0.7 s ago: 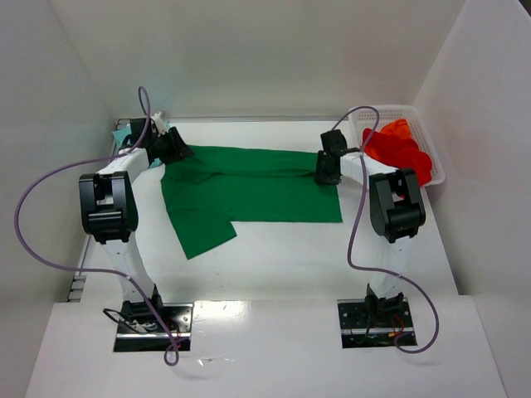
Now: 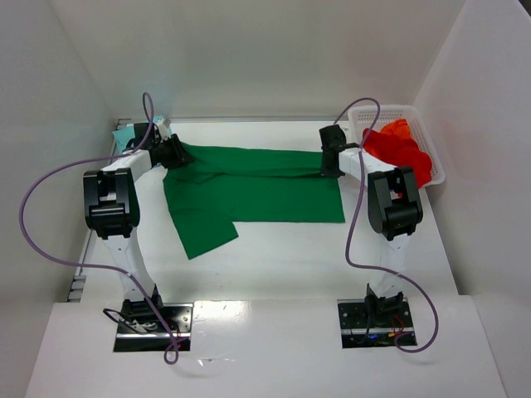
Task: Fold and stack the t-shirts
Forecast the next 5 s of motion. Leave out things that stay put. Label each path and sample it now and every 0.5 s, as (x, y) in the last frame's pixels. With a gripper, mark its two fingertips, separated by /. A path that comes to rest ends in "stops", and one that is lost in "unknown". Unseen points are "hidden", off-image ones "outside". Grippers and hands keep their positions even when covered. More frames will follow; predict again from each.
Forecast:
robot's left gripper: (187, 163)/(194, 160) (187, 164)/(193, 161) (180, 159)/(193, 154) (168, 172)/(186, 163) (164, 214)/(183, 200) (169, 228)/(187, 214) (176, 234)/(192, 222) (183, 228)/(190, 224) (186, 229)/(186, 229) (185, 229)/(185, 229) (184, 225)/(184, 225)
robot's right gripper: (329, 175)/(331, 175) (329, 175)/(339, 176) (324, 160)/(344, 163) (316, 191)/(340, 196) (318, 197)/(341, 206) (321, 199)/(343, 211) (322, 202)/(344, 213) (324, 203)/(346, 215) (326, 205)/(347, 219) (334, 215)/(348, 225) (340, 219)/(343, 222)

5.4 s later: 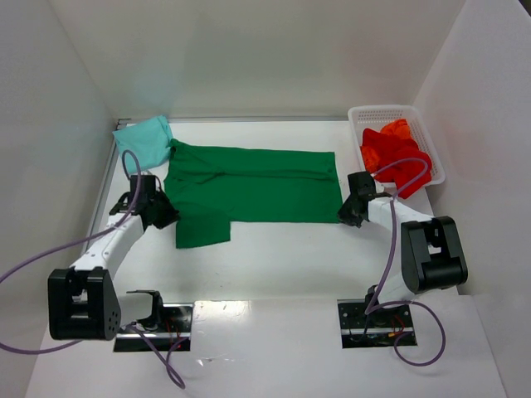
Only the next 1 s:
green t-shirt: (241, 189) (239, 184) (239, 177)
robot's left gripper: (178, 217)/(178, 217) (169, 202)/(169, 202) (168, 189)/(168, 189)
robot's right gripper: (342, 220)/(342, 220) (343, 208)/(343, 208) (338, 186)/(338, 186)

